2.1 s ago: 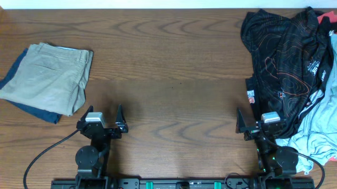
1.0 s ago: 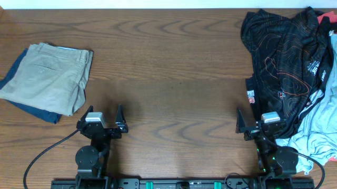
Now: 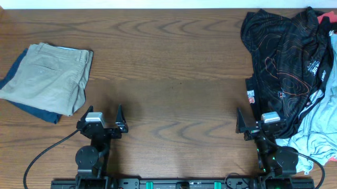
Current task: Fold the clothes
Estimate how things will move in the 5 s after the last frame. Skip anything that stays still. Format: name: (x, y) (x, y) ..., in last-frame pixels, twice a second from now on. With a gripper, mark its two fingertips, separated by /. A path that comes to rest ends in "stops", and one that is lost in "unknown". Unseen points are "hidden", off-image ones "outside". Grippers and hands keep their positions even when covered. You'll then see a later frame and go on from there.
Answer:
robot's right gripper: (238, 108)/(267, 102) (238, 108)/(267, 102) (238, 108)/(267, 103) (240, 107)/(267, 105) (237, 95)/(264, 93) (237, 102)/(257, 99) (244, 101)/(258, 100) (253, 106)/(253, 106) (252, 107)/(252, 107) (236, 106)/(260, 105) (237, 107)/(261, 105)

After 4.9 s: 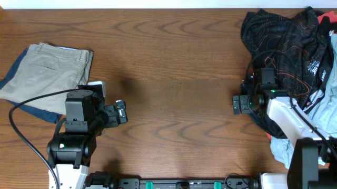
black patterned jersey: (287, 66) (287, 66) (287, 63) (267, 65) (245, 76) (235, 82) (232, 84) (223, 77) (212, 68) (183, 61) (183, 61)
red garment: (311, 76) (311, 76) (309, 76) (303, 75) (294, 72) (292, 71) (291, 71) (288, 70) (284, 69) (282, 68) (282, 68)
light blue garment: (313, 117) (313, 117) (313, 117) (311, 113) (309, 110) (309, 109) (309, 109) (308, 108) stops
robot's left gripper: (98, 106)/(125, 103) (98, 106)/(125, 103) (98, 106)/(125, 103) (98, 106)/(125, 103) (98, 106)/(125, 103) (104, 112)/(127, 102) (134, 122)/(155, 113) (165, 123)/(171, 122) (105, 65)/(108, 64) (109, 79)/(132, 68) (147, 94)/(169, 88)
robot's right gripper: (236, 106)/(261, 105) (247, 107)/(248, 107) (248, 98)/(248, 98) (206, 96)/(206, 96) (171, 104)/(177, 100) (203, 95)/(228, 88) (222, 94)/(249, 92) (223, 96)/(250, 93) (233, 94)/(261, 94) stops

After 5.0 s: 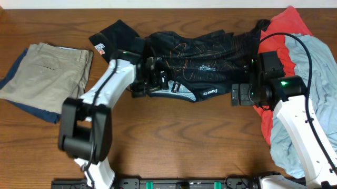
black patterned jersey: (183, 61) (180, 63) (173, 65) (160, 67) (157, 68) (157, 68) (156, 70) (151, 80) (149, 81) stops
robot's left gripper: (147, 94)/(169, 88) (155, 93)/(161, 91) (109, 79)/(109, 79) (100, 87)/(120, 71) (144, 111)/(166, 102) (156, 111)/(175, 102) (163, 108)/(163, 108) (114, 128)/(115, 128) (90, 133)/(91, 133) (91, 131)/(91, 130) (91, 129)/(91, 128)
robot's right gripper: (234, 96)/(262, 96) (234, 96)/(262, 96) (245, 93)/(274, 96) (249, 93)/(278, 97) (248, 93)/(278, 97) (249, 94)/(278, 98) (249, 94)/(278, 98) (250, 92)/(276, 96) (253, 84)/(253, 84) (247, 49)/(247, 49) (255, 50)/(255, 50)

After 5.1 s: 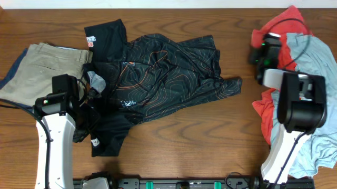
black patterned jersey: (148, 81) (148, 81) (149, 82) (149, 82) (151, 83) (157, 88) (157, 85) (159, 74) (166, 89) (174, 86) (187, 48)
red garment: (280, 67) (296, 75) stops
light blue garment: (306, 107) (309, 118) stops
robot's left gripper: (91, 128)/(91, 128) (91, 128)/(91, 127) (91, 128)/(91, 127) (91, 128)/(91, 127) (91, 129)/(91, 128) (91, 132)/(92, 132) (98, 128)/(98, 128) (82, 79)/(82, 78) (37, 65)/(38, 65) (46, 34)/(47, 34) outside
robot's right gripper: (266, 50)/(266, 51) (283, 57)/(297, 63) (246, 79)/(260, 84) (234, 91)/(239, 92) (242, 118)/(242, 118) (250, 120)/(250, 120) (244, 117)/(244, 117) (268, 59)/(268, 59) outside (317, 18)/(317, 18) outside

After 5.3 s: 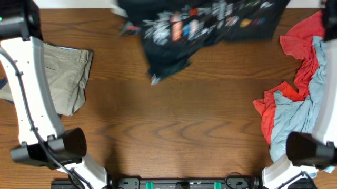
black patterned jersey: (195, 25) (258, 32) (254, 32) (224, 29) (227, 63) (229, 85) stops
robot's left gripper: outside (104, 5)/(104, 4) (119, 43)/(120, 43) (115, 44)/(115, 44) (114, 45)/(114, 45) (135, 59)/(143, 58) (167, 80)/(183, 80) (196, 84)/(209, 86) (202, 85)/(215, 86) stops
robot's right gripper: outside (312, 3)/(312, 3) (281, 10)/(281, 10) outside (328, 24)/(328, 24) (327, 39)/(327, 39) (321, 43)/(321, 43) (319, 44)/(319, 44) stops

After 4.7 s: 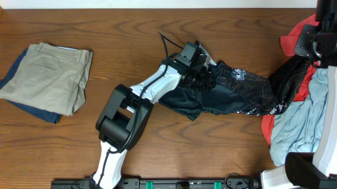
robot's left gripper: (202, 84)/(216, 85) (200, 84)/(214, 85) (206, 88)/(217, 90) (205, 88)/(216, 89) (208, 90)/(219, 91) (214, 91)/(224, 92) (211, 92)/(221, 93) (217, 97)/(226, 98) (218, 96)/(219, 96) (204, 59)/(204, 59) (165, 47)/(166, 47)

